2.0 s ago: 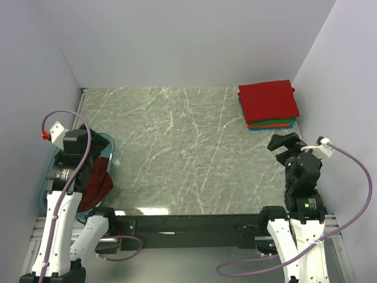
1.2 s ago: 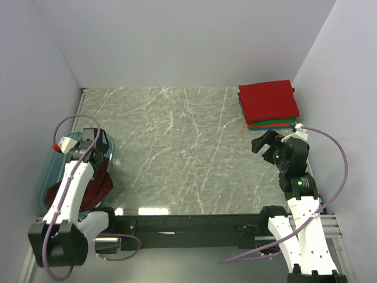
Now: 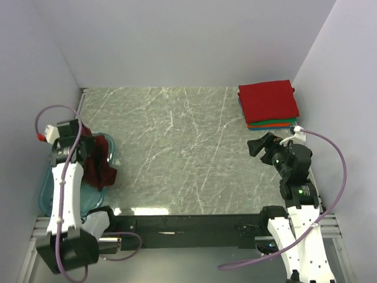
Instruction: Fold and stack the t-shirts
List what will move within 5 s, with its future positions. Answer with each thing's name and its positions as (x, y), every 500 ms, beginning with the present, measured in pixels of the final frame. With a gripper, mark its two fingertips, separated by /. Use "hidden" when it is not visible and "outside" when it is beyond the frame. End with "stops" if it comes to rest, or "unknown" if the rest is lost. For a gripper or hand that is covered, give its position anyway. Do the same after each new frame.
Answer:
dark red t-shirt: (95, 159) (96, 130) (155, 116) (198, 121) (200, 138) (180, 154) (180, 155) (180, 155) (178, 154) (170, 151) (173, 150)
robot's left gripper: (91, 144)/(91, 143) (93, 103)/(93, 103) (151, 86)/(151, 86) (205, 101)/(205, 100) (210, 113)/(210, 113) (143, 152)/(161, 143) (138, 167)/(155, 157) (138, 169)/(152, 159) (145, 161)/(145, 161) (140, 149)/(140, 149) (130, 115)/(130, 115)
robot's right gripper: (249, 141)/(265, 147) (250, 140)/(265, 145) (251, 140)/(267, 145) (251, 140)/(267, 145) (252, 140)/(268, 146) (239, 146)/(255, 149) (217, 157)/(234, 158) (207, 163)/(222, 165) (204, 167)/(214, 167) (214, 150)/(214, 150) (234, 122)/(234, 122)

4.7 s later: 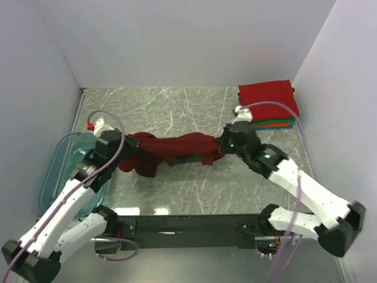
dark red t-shirt: (168, 150) (175, 150) (183, 149) (186, 147) (187, 145) (187, 145) (187, 145) (187, 145) (187, 145) (181, 148) (175, 152)
robot's left gripper: (137, 140)/(137, 140) (130, 108)/(130, 108) (142, 114)/(142, 114) (160, 129)/(160, 129) (157, 115)/(173, 109) (139, 144)/(156, 134) (142, 157)/(152, 150) (148, 155)/(154, 151) (150, 154)/(150, 154) (129, 147)/(129, 147) (116, 153)/(116, 153)
robot's right gripper: (218, 140)/(218, 140) (241, 118)/(241, 118) (238, 126)/(238, 126) (231, 136)/(231, 136) (223, 121)/(238, 123) (232, 137)/(249, 141) (234, 146)/(251, 151) (235, 147)/(252, 151) (236, 147)/(252, 151) (233, 148)/(249, 151) (216, 147)/(232, 149)

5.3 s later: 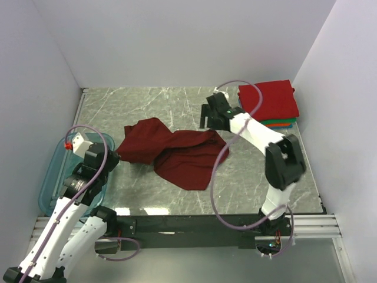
dark red t-shirt: (174, 153) (174, 153) (174, 153) (184, 145) (167, 137) (180, 150) (183, 150) (183, 145) (182, 140) stops
robot's left gripper: (115, 152)/(115, 152) (115, 152)/(115, 152) (115, 153)/(115, 153) (108, 133)/(108, 133) (71, 105)/(71, 105) (68, 77)/(68, 77) (102, 32)/(102, 32) (81, 68)/(81, 68) (101, 151)/(113, 136) (115, 143)/(126, 129) (140, 152)/(155, 141)
robot's right gripper: (203, 126)/(220, 127) (207, 131)/(215, 131) (215, 131)/(215, 131) (229, 110)/(229, 110) (264, 102)/(264, 102) (277, 92)/(277, 92) (236, 58)/(236, 58) (240, 78)/(240, 78) (216, 150)/(230, 146) (225, 154)/(240, 156) (231, 159)/(241, 164)

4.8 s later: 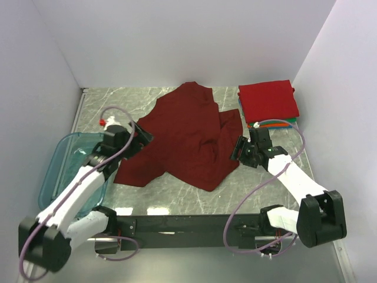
dark red t-shirt: (182, 140) (182, 140) (182, 140) (184, 140) (182, 138) (181, 137) (181, 137) (181, 138) (185, 140) (189, 146) (192, 150)
robot's left gripper: (137, 147)/(151, 136) (142, 154)/(157, 143) (141, 162)/(156, 152) (139, 163)/(154, 153) (135, 165)/(151, 154) (132, 168)/(148, 156) (130, 176)/(146, 164) stops
robot's right gripper: (230, 158)/(243, 162) (230, 163)/(240, 167) (232, 167)/(232, 167) (241, 168)/(241, 168) (208, 138)/(212, 139) (214, 143)/(229, 147) (222, 158)/(231, 163) (223, 161)/(224, 162) (240, 174)/(240, 174) (245, 200)/(245, 200) (242, 211)/(244, 212)

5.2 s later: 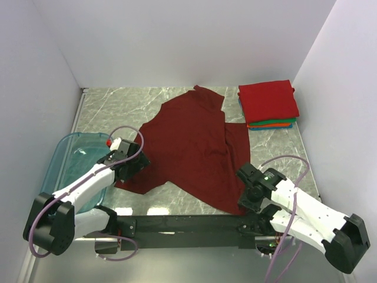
dark red t-shirt: (192, 150) (192, 150) (192, 150) (192, 150) (192, 150) (186, 152) (178, 153) (178, 153) (177, 153) (171, 151) (168, 150)
robot's left gripper: (131, 174)/(147, 163) (137, 158)/(154, 147) (151, 130)/(168, 123) (162, 121)/(179, 117) (162, 126)/(177, 121) (148, 131)/(164, 124) (138, 143)/(154, 134) (154, 117)/(170, 110) (155, 113)/(169, 106) (132, 114)/(145, 104) (131, 115)/(144, 105)
robot's right gripper: (240, 209)/(246, 212) (232, 185)/(249, 194) (231, 153)/(247, 163) (225, 129)/(241, 137) (223, 132)/(238, 140) (221, 124)/(236, 131) (213, 117)/(227, 123) (214, 122)/(228, 128) (213, 119)/(228, 125) (213, 116)/(227, 123) (212, 110)/(226, 117)

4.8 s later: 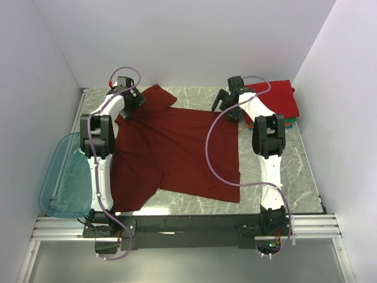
robot's left gripper: (130, 116)/(144, 105) (135, 116)/(150, 107) (152, 118)/(168, 113) (157, 117)/(173, 112) (162, 110)/(177, 106) (164, 104)/(180, 99) (146, 151)/(163, 142) (141, 204)/(157, 191) (131, 211)/(145, 195) (128, 207)/(138, 196) (133, 197)/(133, 197)
robot's right gripper: (213, 112)/(227, 119) (216, 113)/(231, 119) (213, 128)/(229, 133) (214, 126)/(230, 129) (216, 118)/(232, 122) (216, 108)/(232, 111) (211, 140)/(229, 142) (216, 148)/(234, 151) (216, 153)/(234, 154) (216, 153)/(234, 154) (217, 159)/(234, 161)

